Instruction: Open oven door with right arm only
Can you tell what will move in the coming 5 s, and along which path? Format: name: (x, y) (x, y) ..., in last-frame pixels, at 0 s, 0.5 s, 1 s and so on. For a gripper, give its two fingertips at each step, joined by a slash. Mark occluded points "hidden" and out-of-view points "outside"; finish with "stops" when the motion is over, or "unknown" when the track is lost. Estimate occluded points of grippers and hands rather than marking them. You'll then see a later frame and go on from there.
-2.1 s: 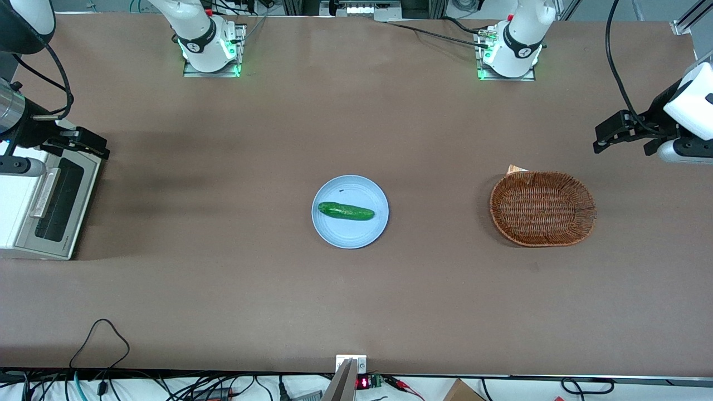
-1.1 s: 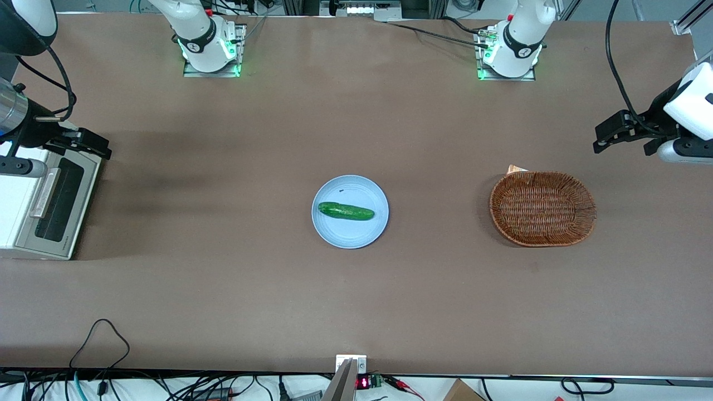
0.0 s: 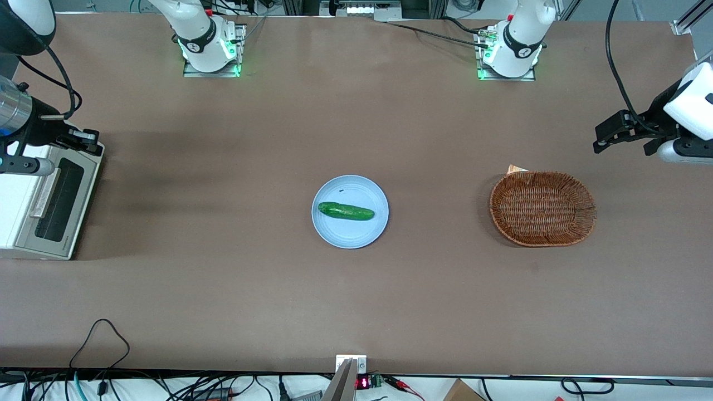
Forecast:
left gripper: (99, 154)/(100, 147) (85, 169)/(82, 164) (70, 184)/(65, 180) (57, 197)/(48, 195) (51, 197)/(42, 195) (50, 197)/(41, 195) (50, 197)/(41, 195) (49, 196)/(41, 194) (48, 195)/(42, 194) (52, 194)/(45, 193) (59, 193)/(52, 192)

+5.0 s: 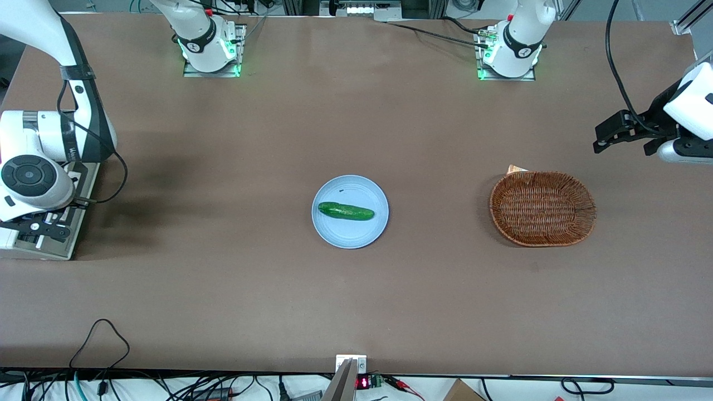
toaster oven door: (64, 202) (70, 202) (84, 203) (97, 207) (104, 210) stops
left gripper: (59, 193)/(52, 192) (72, 194)/(65, 192) (96, 197)/(90, 194) (115, 205)/(110, 201) (125, 211)/(121, 206) (130, 213)/(125, 209) (136, 214)/(129, 210) (136, 212)/(127, 209) (126, 196)/(119, 191) (119, 170)/(118, 164) (111, 153)/(112, 146)

